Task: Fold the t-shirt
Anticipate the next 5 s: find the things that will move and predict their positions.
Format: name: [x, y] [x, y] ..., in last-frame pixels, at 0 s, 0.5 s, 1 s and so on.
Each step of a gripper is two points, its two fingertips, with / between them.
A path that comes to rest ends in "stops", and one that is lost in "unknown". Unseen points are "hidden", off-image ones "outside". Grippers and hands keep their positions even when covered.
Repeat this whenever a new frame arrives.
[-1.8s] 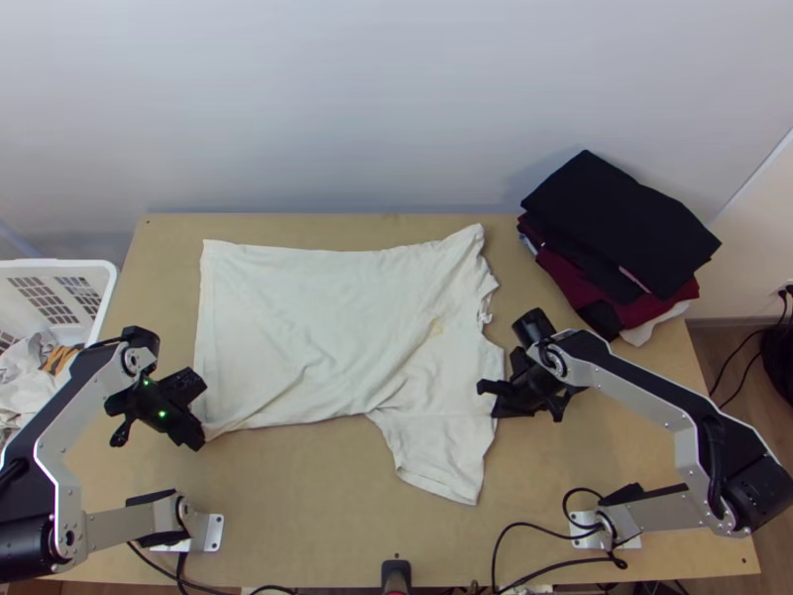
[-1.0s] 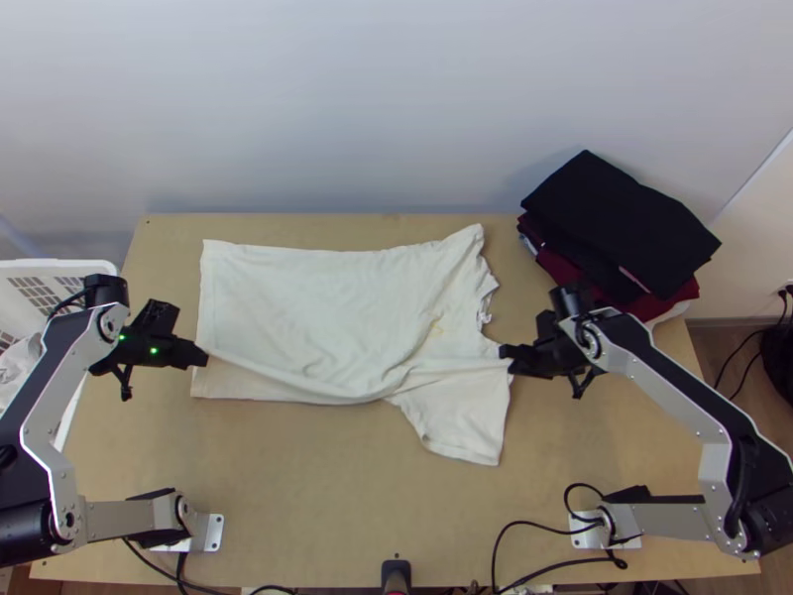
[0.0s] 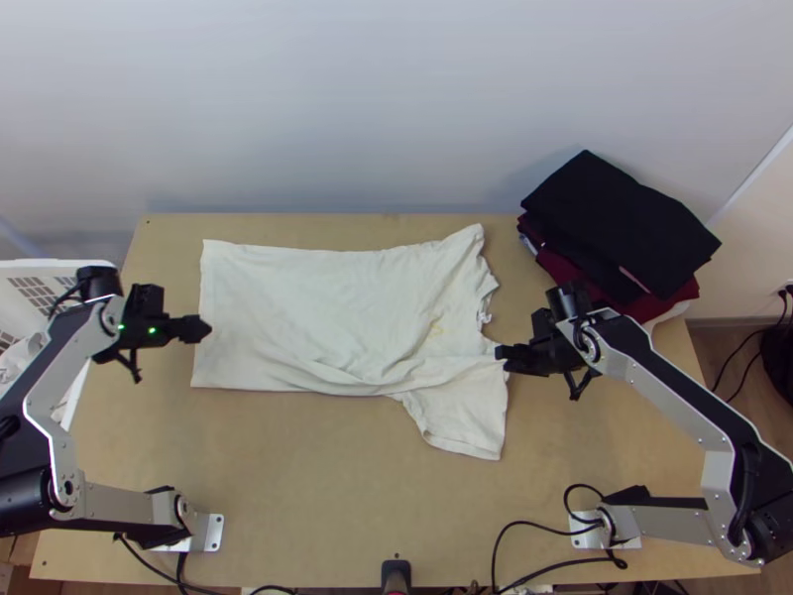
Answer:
white t-shirt: [359, 331] [359, 331] [359, 331] [360, 329] [362, 325] [364, 321] [347, 244] [307, 192] [344, 198] [381, 278] [341, 384]
robot's left gripper: [201, 328]/[201, 328] [205, 345]/[205, 345] [210, 349]/[210, 349] [221, 350]/[221, 350] [213, 350]/[213, 350] [191, 296]/[191, 296] [136, 213]/[136, 213] [71, 117]/[71, 117] outside outside [102, 284]/[102, 284]
robot's right gripper: [504, 364]/[504, 364] [503, 365]/[503, 365] [504, 368]/[504, 368] [504, 370]/[504, 370] [504, 370]/[504, 370] [505, 336]/[505, 336] [533, 200]/[533, 200] [556, 108]/[556, 108] [693, 52]/[693, 52] [772, 207]/[772, 207] [600, 265]/[600, 265]

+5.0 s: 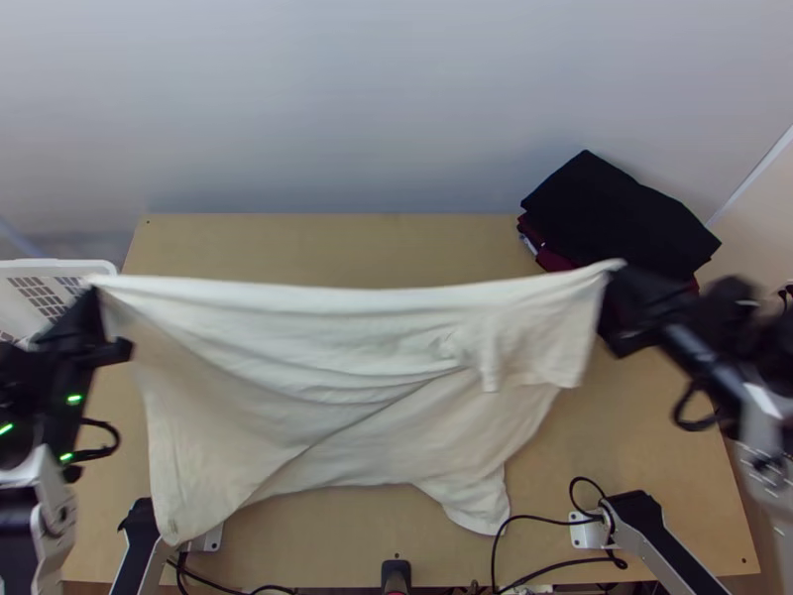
white t-shirt: [341, 384] [353, 390] [354, 373] [353, 359] [352, 349] [353, 357] stops
robot's left gripper: [102, 284]/[102, 284] [168, 282]/[168, 282] [196, 261]/[196, 261] [206, 244]/[206, 244] [210, 249]/[210, 249] [199, 276]/[199, 276] [204, 302]/[204, 302] [183, 301]/[183, 301] [163, 301]/[163, 301] [161, 302]/[161, 302] [169, 356]/[169, 356]
robot's right gripper: [600, 265]/[600, 265] [539, 273]/[539, 273] [510, 248]/[510, 248] [505, 239]/[505, 239] [504, 253]/[504, 253] [503, 280]/[503, 280] [501, 309]/[501, 309] [517, 324]/[517, 324] [511, 431]/[511, 431] [491, 427]/[491, 427] [486, 424]/[486, 424]

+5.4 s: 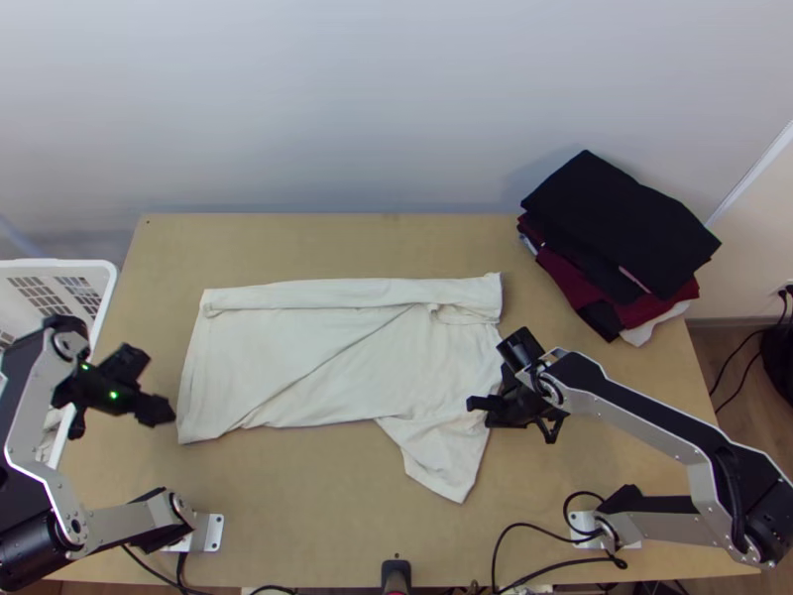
white t-shirt: [353, 361] [353, 361] [353, 361] [352, 355] [351, 348] [350, 341] [349, 328] [347, 315] stops
robot's left gripper: [166, 413]/[166, 413] [185, 435]/[185, 435] [188, 431]/[188, 431] [179, 385]/[179, 385] [157, 357]/[192, 371] [149, 311]/[187, 322] [167, 276]/[205, 287] [172, 264]/[209, 270] [164, 271]/[200, 273] [183, 268]/[183, 268] [180, 267]/[180, 267]
robot's right gripper: [485, 421]/[485, 421] [485, 422]/[485, 422] [486, 421]/[486, 421] [488, 417]/[488, 417] [493, 379]/[493, 379] [503, 345]/[503, 345] [499, 306]/[499, 306] [495, 263]/[495, 263] [500, 259]/[500, 259] [502, 262]/[502, 262] [502, 248]/[502, 248]

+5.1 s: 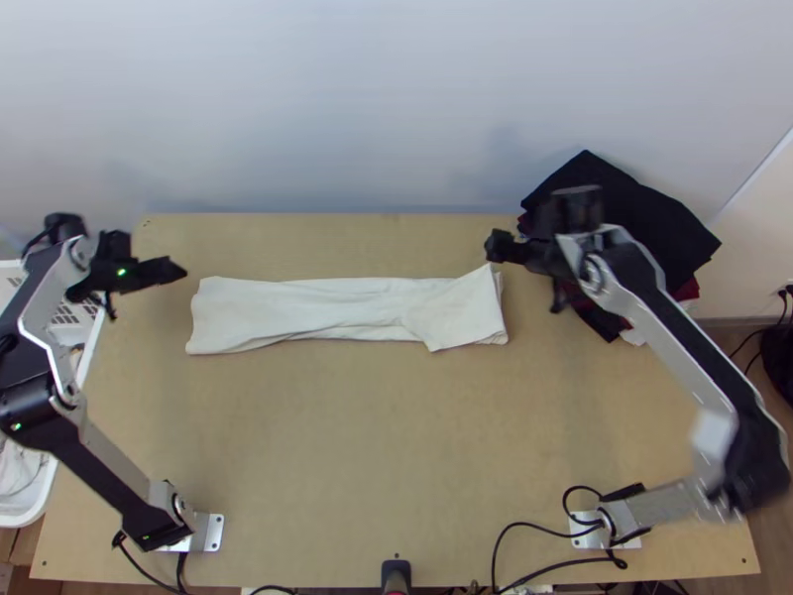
white t-shirt: [347, 311] [350, 311] [354, 310] [349, 309] [332, 308] [315, 306] [330, 306] [342, 308] stops
robot's left gripper: [178, 277]/[178, 277] [198, 316]/[198, 316] [240, 304]/[240, 304] [207, 316]/[207, 316] [148, 315]/[148, 315] [269, 282]/[269, 282] [327, 281]/[327, 281] [363, 285]/[363, 285] [373, 243]/[373, 243] [266, 224]/[266, 224] [224, 226]/[224, 226]
robot's right gripper: [507, 243]/[507, 243] [523, 232]/[523, 232] [522, 229]/[522, 229] [526, 229]/[526, 229] [520, 243]/[520, 243] [520, 249]/[520, 249] [521, 255]/[521, 255] [513, 264]/[513, 264] [470, 300]/[470, 300] [402, 282]/[402, 282] [379, 277]/[379, 277]

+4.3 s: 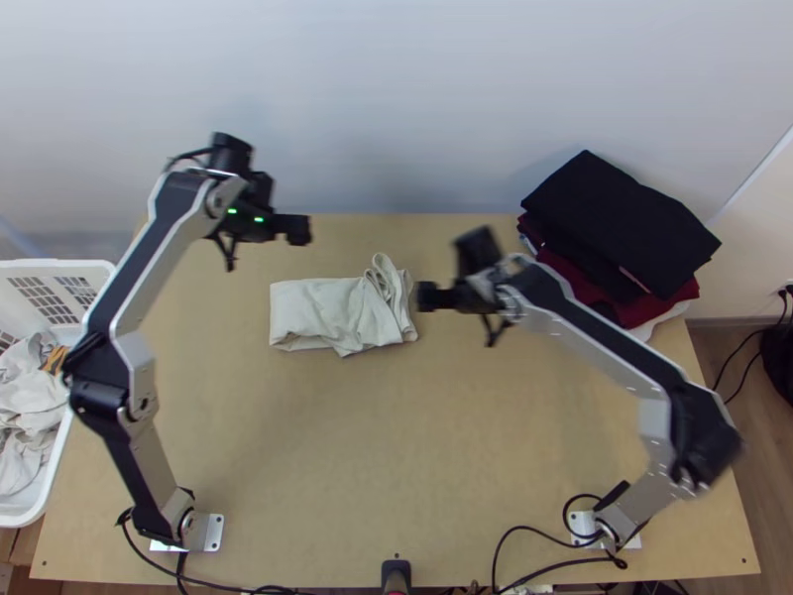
white t-shirt: [346, 310] [346, 310] [346, 310] [346, 310] [347, 310] [347, 310] [333, 310] [331, 307] [449, 197] [554, 133] [609, 125]
robot's left gripper: [296, 236]/[296, 236] [231, 222]/[231, 222] [216, 230]/[216, 230] [216, 234]/[216, 234] [213, 233]/[213, 233] [205, 230]/[205, 230] [184, 230]/[184, 230] [170, 230]/[170, 230] [162, 229]/[162, 229] stops
robot's right gripper: [434, 293]/[434, 293] [377, 274]/[377, 274] [404, 269]/[404, 269] [409, 280]/[409, 280] [406, 294]/[406, 294] [404, 308]/[404, 308] [356, 311]/[356, 311] [363, 300]/[363, 300] [451, 170]/[451, 170] [586, 87]/[586, 87] [620, 89]/[620, 89]

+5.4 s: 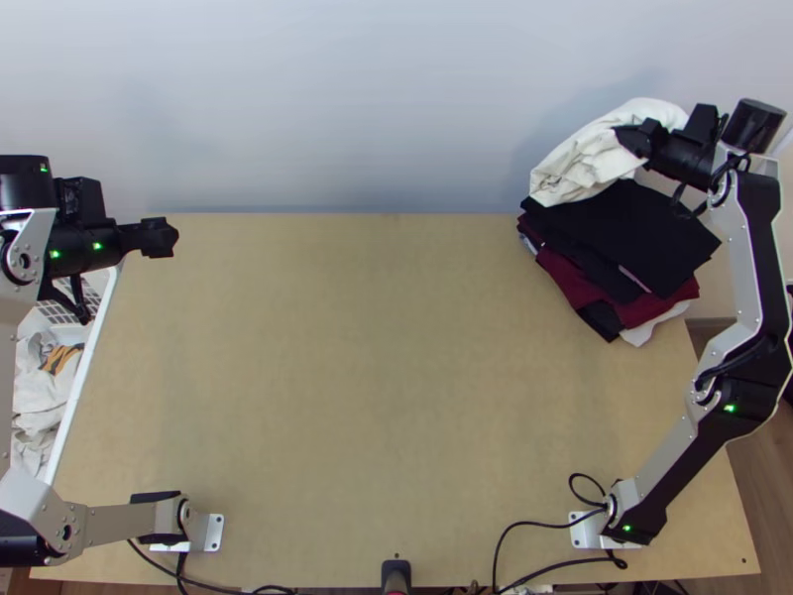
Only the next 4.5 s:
white t-shirt: [603, 150] [618, 173] [622, 185] [624, 195] [627, 205] stops
robot's left gripper: [158, 233]/[158, 233] [161, 233]/[161, 233] [165, 234]/[165, 234] [166, 235]/[166, 235] [165, 233]/[165, 233] [160, 226]/[160, 226] [166, 224]/[166, 224] [155, 228]/[155, 228] [142, 231]/[142, 231] [146, 229]/[146, 229]
robot's right gripper: [613, 125]/[613, 125] [633, 164]/[633, 164] [660, 203]/[660, 203] [719, 237]/[719, 237] [724, 160]/[724, 160] [664, 204]/[664, 204] [687, 172]/[687, 172] [613, 169]/[613, 169] [666, 141]/[666, 141] [680, 208]/[680, 208]

